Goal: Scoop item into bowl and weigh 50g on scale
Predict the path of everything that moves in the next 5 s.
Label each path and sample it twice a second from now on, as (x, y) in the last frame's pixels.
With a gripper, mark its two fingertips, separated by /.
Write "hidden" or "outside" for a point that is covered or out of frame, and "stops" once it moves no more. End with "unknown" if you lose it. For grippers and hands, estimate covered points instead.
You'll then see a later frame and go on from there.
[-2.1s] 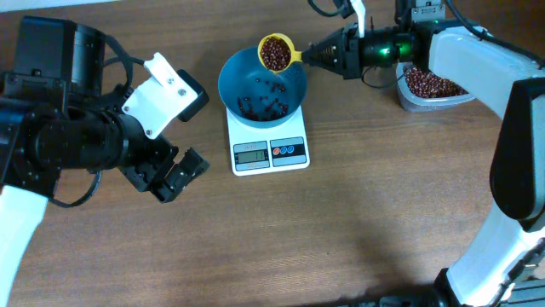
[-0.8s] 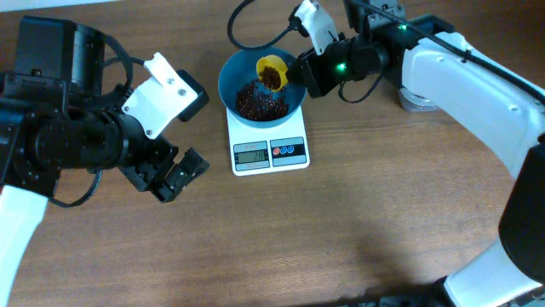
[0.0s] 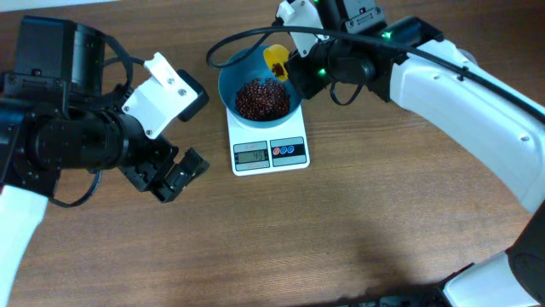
yellow measuring scoop: (287, 64) (285, 61) (304, 58) (389, 38) (436, 49) (442, 66) (441, 73) (438, 69) (451, 62) (442, 47) (356, 6)
robot's right gripper: (291, 64)/(291, 64) (290, 63)/(290, 63) (294, 67)/(294, 67) outside (468, 46)/(468, 46) (445, 66)/(446, 66) (443, 68)/(443, 68) (433, 65)/(433, 65) (454, 67)/(454, 67) (464, 47)/(464, 47) outside

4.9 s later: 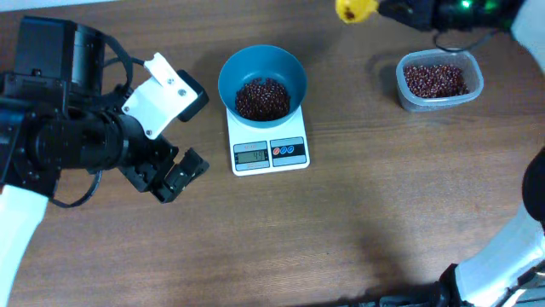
yellow measuring scoop: (370, 7) (300, 3) (284, 34) (286, 42) (288, 51) (289, 55) (533, 70) (530, 77) (477, 90) (434, 117) (417, 152)
robot's right gripper: (387, 8)/(387, 8) (318, 1)/(318, 1) (303, 31)/(303, 31) (307, 42)/(307, 42) (301, 51)/(301, 50) (298, 37)/(298, 37) outside (523, 78)/(523, 78) (497, 115)/(497, 115) (442, 107)/(442, 107) (421, 154)/(421, 154)

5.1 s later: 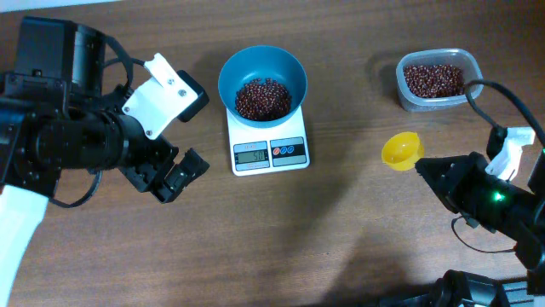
yellow measuring scoop: (414, 159) (419, 161) (424, 164) (413, 159) (402, 154) (399, 154) (399, 156) (379, 130) stops
robot's right gripper: (422, 161)/(422, 162) (422, 171)/(422, 171) (432, 165)/(432, 165) (419, 135)/(419, 135) (404, 137)/(411, 156) (403, 150)/(415, 179) (400, 160)/(420, 204) (393, 151)/(416, 190) (386, 136)/(409, 165) (382, 135)/(406, 124) (383, 157)/(434, 133)

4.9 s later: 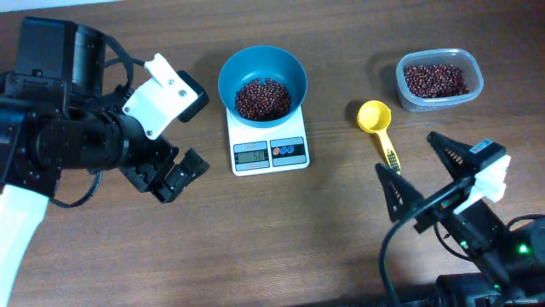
robot's left gripper: (164, 124)/(208, 167) (164, 124)/(208, 167) (164, 124)/(208, 167) (90, 182)/(164, 213) (76, 203)/(150, 209) (80, 197)/(143, 183) (108, 175)/(167, 171) (99, 179)/(158, 174) (108, 176)/(167, 176) (103, 174)/(163, 173) (103, 174)/(163, 173)
robot's right gripper: (385, 162)/(434, 133) (383, 149)/(437, 131) stops

